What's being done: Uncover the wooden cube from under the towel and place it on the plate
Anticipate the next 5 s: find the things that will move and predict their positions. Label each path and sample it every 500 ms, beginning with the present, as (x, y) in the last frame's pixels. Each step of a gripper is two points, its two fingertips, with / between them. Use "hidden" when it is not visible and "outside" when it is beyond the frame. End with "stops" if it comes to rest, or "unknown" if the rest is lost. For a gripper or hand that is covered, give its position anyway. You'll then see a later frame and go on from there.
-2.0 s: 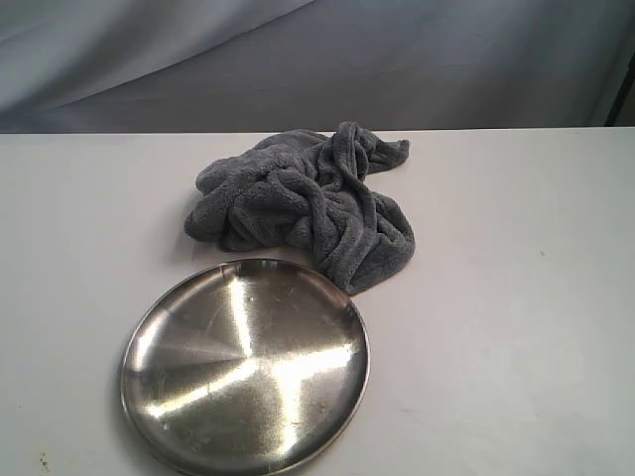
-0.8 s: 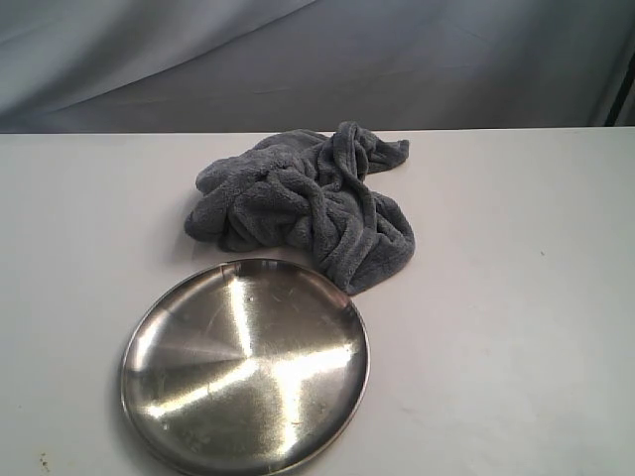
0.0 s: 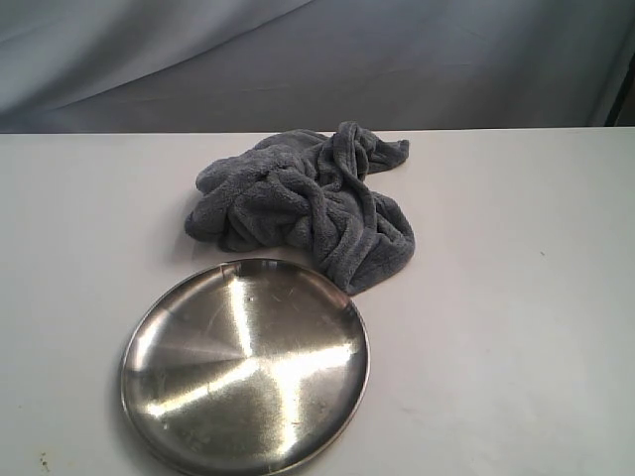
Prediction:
robot's right gripper: outside outside outside (310, 3)/(310, 3) (310, 28)/(310, 28) (308, 28)/(308, 28) (290, 2)/(290, 2) (340, 26)/(340, 26) (366, 73)/(366, 73) (301, 78)/(301, 78) (290, 140)/(294, 138)

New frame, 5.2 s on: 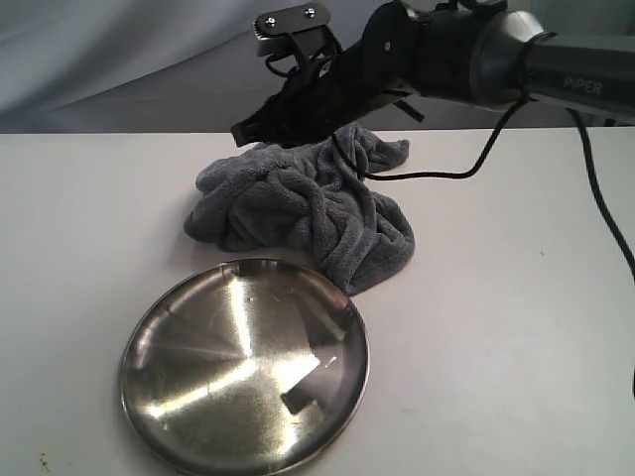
gray towel: (306, 203) (306, 203) (306, 203) (306, 203) (306, 203) (306, 206) (307, 209) (305, 205) (303, 200) (294, 196) (286, 188)
robot's right gripper: (261, 137)/(274, 133) (231, 113)/(245, 108) (293, 159)/(318, 146) (266, 194)/(290, 162) (229, 194)/(271, 138) (235, 208)/(274, 161) (246, 180)/(250, 176) (245, 162)/(248, 159) (243, 139)/(247, 136) (245, 105)/(249, 101) (259, 125)/(262, 120)

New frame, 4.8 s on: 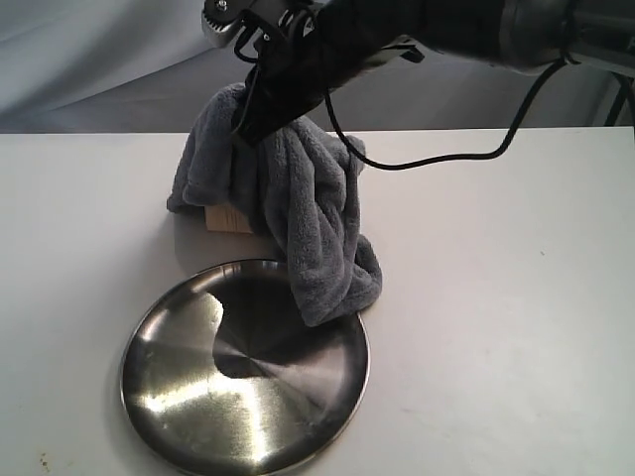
gray towel: (284, 195) (290, 178) (315, 158) (368, 132) (421, 107) (442, 169) (459, 220) stops
robot's right gripper: (249, 109)/(252, 105) (293, 125)/(296, 121) (299, 35)/(303, 30) (366, 13)/(370, 9) outside (435, 76)/(439, 73) (446, 162)/(450, 160) (412, 192)/(431, 187) (391, 157)/(458, 138) (384, 95)/(458, 67) (365, 48)/(442, 45)

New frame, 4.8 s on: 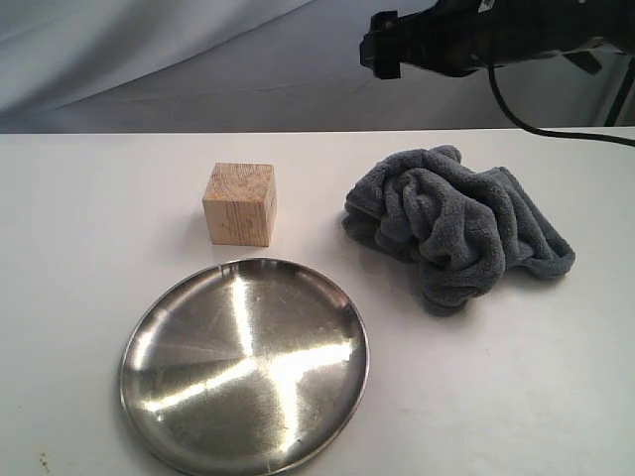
robot's right gripper: (367, 54)/(444, 47) (354, 66)/(435, 36) (321, 65)/(399, 35) (193, 146)/(268, 133) (176, 148)/(251, 139) (196, 182)/(256, 141) (256, 174)/(290, 115) (267, 224)/(281, 165) (237, 203)/(254, 142) (219, 191)/(249, 137) (214, 187)/(248, 133)

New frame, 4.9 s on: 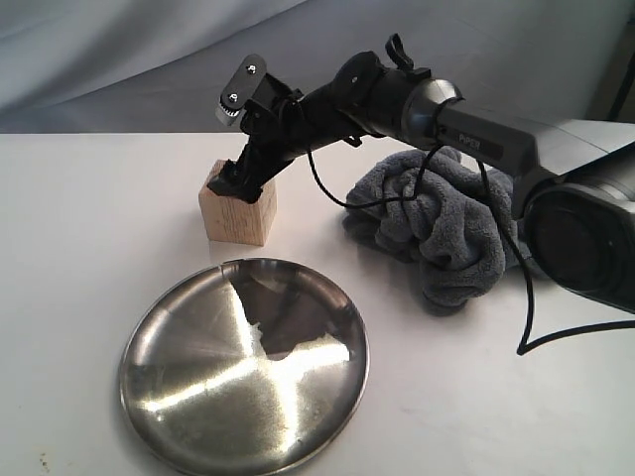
wooden cube: (238, 202) (238, 202) (238, 202) (235, 204) (228, 208) (219, 201) (221, 207) (255, 263) (255, 305) (249, 318) (246, 334)
robot's right gripper: (214, 187)/(248, 133) (214, 187)/(248, 133) (222, 215)/(254, 162) (226, 225)/(252, 181) (220, 224)/(245, 182) (198, 184)/(222, 140) (214, 214)/(221, 165) (258, 296)/(254, 247) (244, 329)/(239, 277) (235, 334)/(231, 281) (231, 374)/(222, 317)

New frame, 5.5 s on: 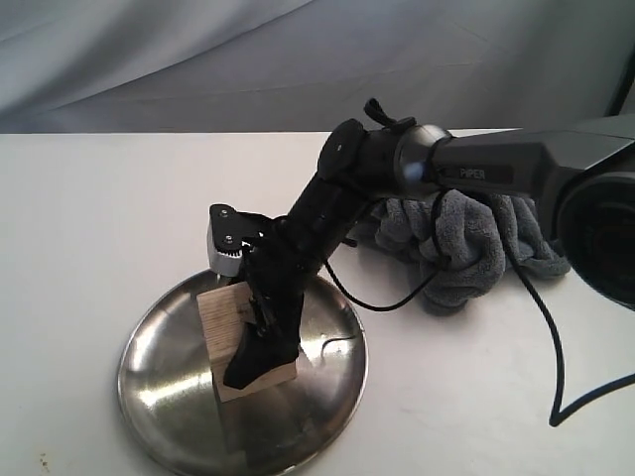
robot's right gripper: (231, 385)/(224, 318) (224, 367)/(217, 295) (191, 283)/(200, 204) (269, 162)/(288, 116) (423, 45)/(423, 45) (459, 10)/(459, 10) outside (615, 10)/(615, 10) outside outside outside

